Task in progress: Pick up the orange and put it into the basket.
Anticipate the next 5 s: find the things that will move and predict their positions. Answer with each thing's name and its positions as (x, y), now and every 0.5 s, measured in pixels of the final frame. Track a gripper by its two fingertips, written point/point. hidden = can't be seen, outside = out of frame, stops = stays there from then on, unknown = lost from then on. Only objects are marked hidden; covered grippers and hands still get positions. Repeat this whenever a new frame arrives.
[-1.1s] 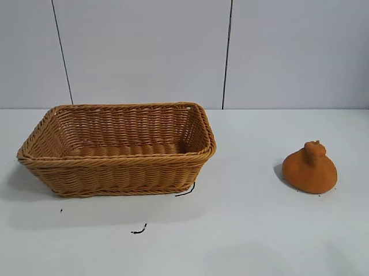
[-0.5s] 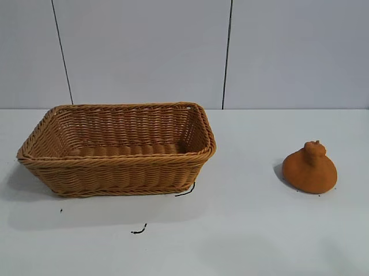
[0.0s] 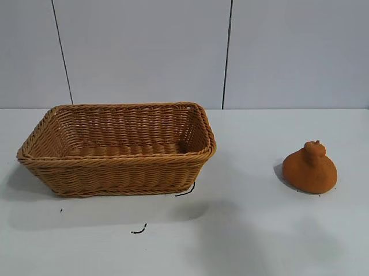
orange plush fruit: (310, 169) (310, 169) (310, 169) (311, 135) (296, 50) (219, 42) (124, 100) (127, 139) (128, 148) stops
black robot gripper: outside (319, 90)/(368, 92) (289, 164)/(341, 167) (307, 140)/(332, 128) (292, 55)/(318, 41) (214, 47)/(240, 31) (122, 108)/(143, 93) (116, 129)/(147, 118) (144, 99)/(192, 93) (226, 75)/(273, 74) (285, 83)/(331, 83)

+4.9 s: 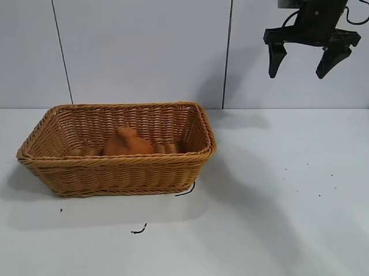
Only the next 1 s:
black robot gripper: (272, 78)/(320, 78) (325, 99)/(367, 100) outside

